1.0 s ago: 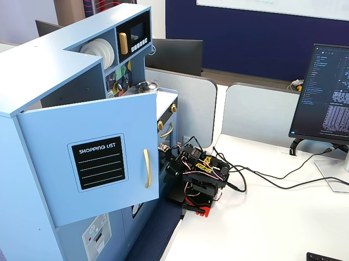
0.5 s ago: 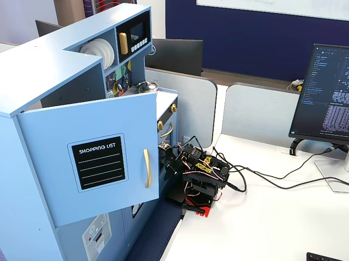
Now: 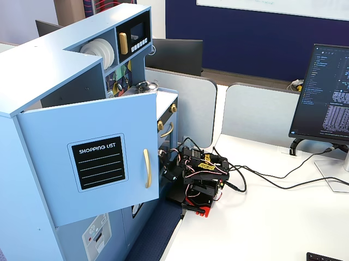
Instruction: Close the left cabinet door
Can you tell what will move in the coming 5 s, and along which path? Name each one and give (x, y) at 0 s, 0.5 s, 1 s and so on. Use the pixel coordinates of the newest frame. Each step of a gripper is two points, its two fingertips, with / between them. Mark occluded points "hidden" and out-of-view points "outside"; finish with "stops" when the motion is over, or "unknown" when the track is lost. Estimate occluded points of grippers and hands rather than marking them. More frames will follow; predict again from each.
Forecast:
blue cabinet door with shopping list: (95, 157) (95, 157) (95, 157) (95, 156) (94, 155) (93, 153) (88, 150) (76, 143) (71, 140) stops
black robot gripper: (160, 186)/(161, 188) (149, 176)/(151, 178) (156, 168)/(160, 172) (159, 166)/(166, 172) (152, 176)/(158, 182) (144, 186)/(150, 192) (129, 182)/(135, 189) (105, 160)/(108, 167) (95, 151)/(98, 158) (120, 156)/(122, 159) (145, 162)/(146, 164)

